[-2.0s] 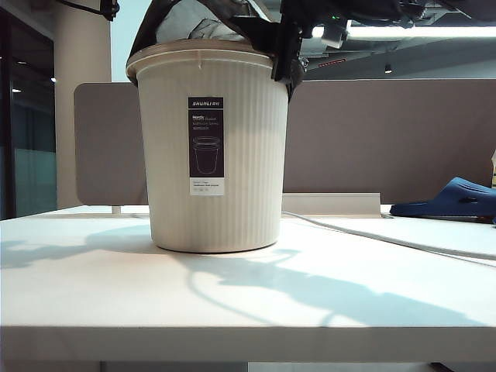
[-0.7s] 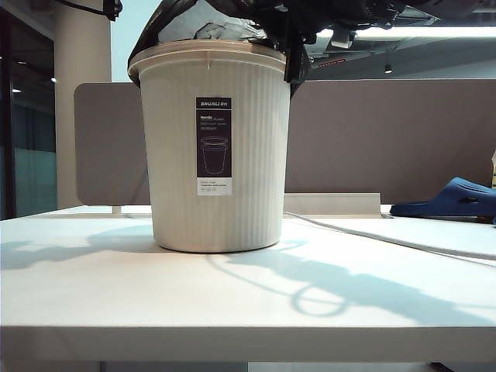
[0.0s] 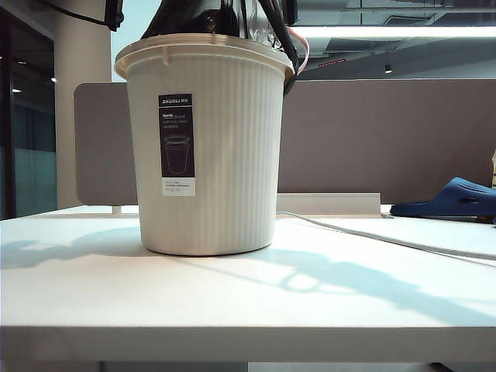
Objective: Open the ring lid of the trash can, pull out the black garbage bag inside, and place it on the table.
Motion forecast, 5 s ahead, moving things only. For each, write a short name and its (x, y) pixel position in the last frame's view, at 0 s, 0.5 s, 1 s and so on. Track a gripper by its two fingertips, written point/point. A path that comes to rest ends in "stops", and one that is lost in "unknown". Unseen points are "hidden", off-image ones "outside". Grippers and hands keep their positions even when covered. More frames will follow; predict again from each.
cream ribbed trash can: (205, 144) (205, 144) (204, 143) (196, 137) (207, 141) (215, 142) stops
black garbage bag: (211, 107) (211, 105) (210, 102) (204, 93) (214, 90) (218, 73) (215, 40) (236, 17) (279, 7) (359, 9) (447, 16)
pink ring lid: (262, 62) (262, 62) (265, 61) (289, 50) (278, 53) (265, 57) stops

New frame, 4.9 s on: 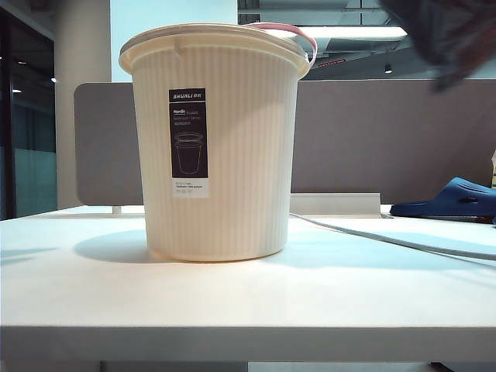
black garbage bag: (449, 16) (433, 20) (429, 35) (446, 47) (423, 76) (391, 109) (431, 123) (425, 137) (420, 141) (417, 144) (417, 149)
robot's right gripper: outside outside outside outside outside outside outside (402, 19)/(403, 20) (401, 29)/(402, 30) (384, 37)/(385, 37) (387, 61)/(389, 61)

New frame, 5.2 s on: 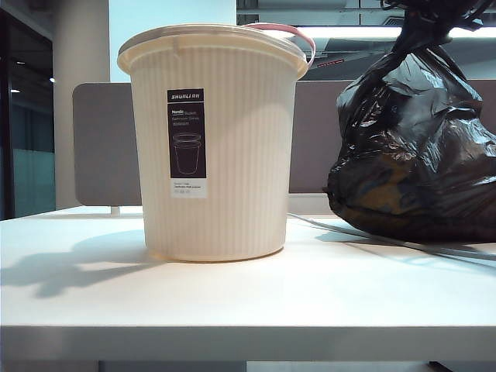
black garbage bag: (417, 151) (418, 149) (419, 144) (420, 143) (413, 147) (404, 157) (399, 165) stops
robot's right gripper: (387, 57)/(389, 57) (383, 45)/(400, 50) (388, 34)/(411, 41) (398, 51)/(423, 57) (405, 15)/(442, 25) outside/(455, 7) outside outside outside outside outside

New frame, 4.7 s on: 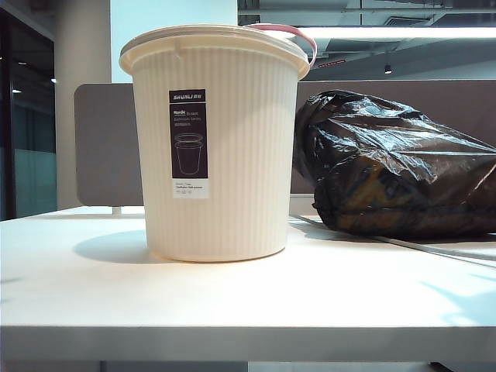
robot's left gripper: outside outside outside outside outside outside (13, 14)/(14, 12) (21, 74)/(23, 72) (23, 101)/(24, 100) (22, 145)/(24, 144) (21, 161)/(23, 160)

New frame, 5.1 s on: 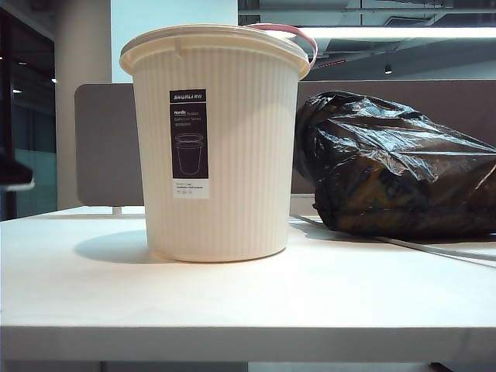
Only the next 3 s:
robot's left gripper: (19, 168)/(21, 167) (10, 199)/(11, 199) (10, 199)/(11, 199) outside outside outside outside

